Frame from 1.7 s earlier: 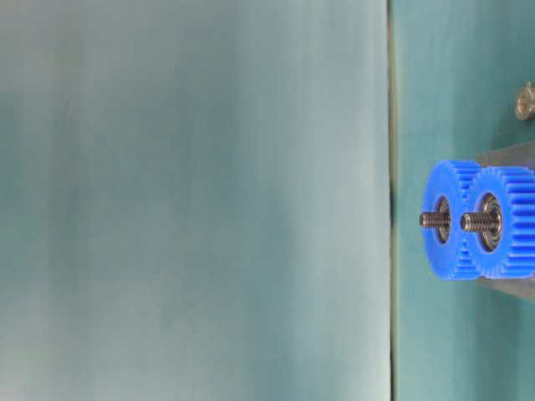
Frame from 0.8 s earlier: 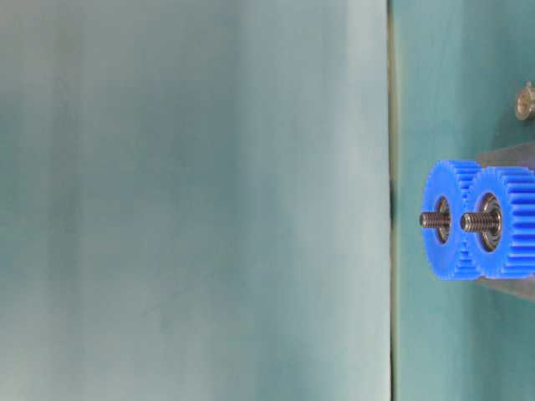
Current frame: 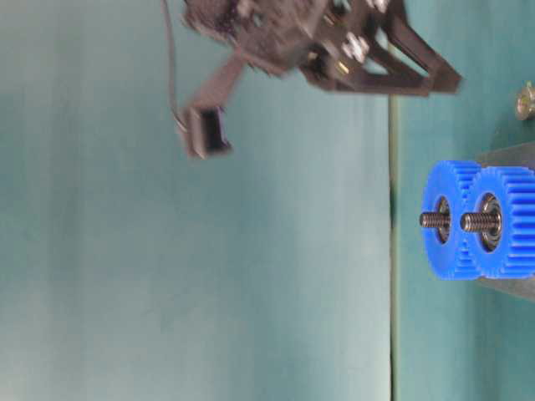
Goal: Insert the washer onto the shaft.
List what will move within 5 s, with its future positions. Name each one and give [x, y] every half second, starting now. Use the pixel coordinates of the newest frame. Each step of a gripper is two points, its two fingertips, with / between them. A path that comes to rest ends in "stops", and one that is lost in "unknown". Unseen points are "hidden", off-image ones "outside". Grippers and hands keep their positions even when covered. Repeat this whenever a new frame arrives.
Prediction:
metal washer: [526, 103] [526, 103] [526, 103] [526, 103] [526, 103] [458, 137] [408, 176] [411, 202] [416, 220] [426, 221] [431, 220]
black robot gripper: [461, 83]/[447, 84] [489, 89]/[475, 93] [518, 96]/[503, 102] [533, 99]/[523, 105] [533, 99]/[531, 102] [468, 133]/[466, 135] [421, 173]/[418, 175] [424, 200]/[420, 200] [430, 219]/[426, 218] [439, 221]/[435, 220] [436, 216]/[430, 215]

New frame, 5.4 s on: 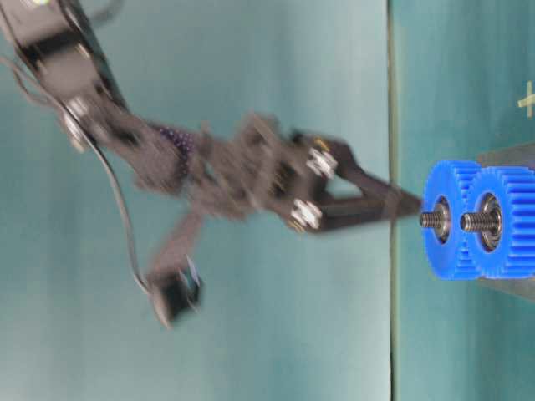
metal washer: hidden hidden hidden hidden hidden hidden [461, 139] [443, 206] [447, 233] [456, 225] [466, 222]
black robot gripper: [425, 205]/[415, 205] [493, 125]/[480, 128] [533, 75]/[524, 80] [533, 69]/[533, 79] [533, 72]/[533, 77] [533, 65]/[533, 68] [499, 97]/[496, 99] [459, 199]/[454, 199] [463, 226]/[458, 225] [471, 217]/[467, 217] [481, 214]/[476, 214]

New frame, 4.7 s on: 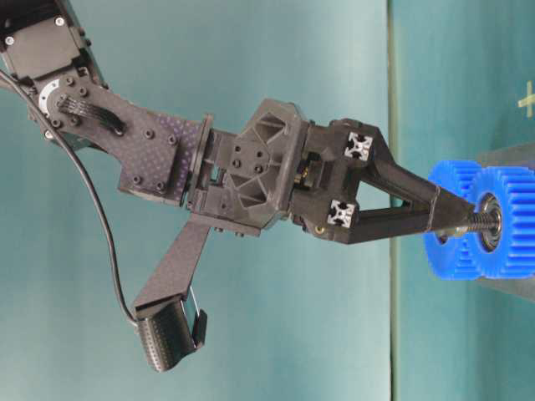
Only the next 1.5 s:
metal washer: [459, 220] [471, 223] [482, 224] [489, 223]
black robot gripper: [475, 211]/[470, 211] [486, 217]/[481, 217] [499, 218]/[489, 218] [507, 217]/[492, 216]

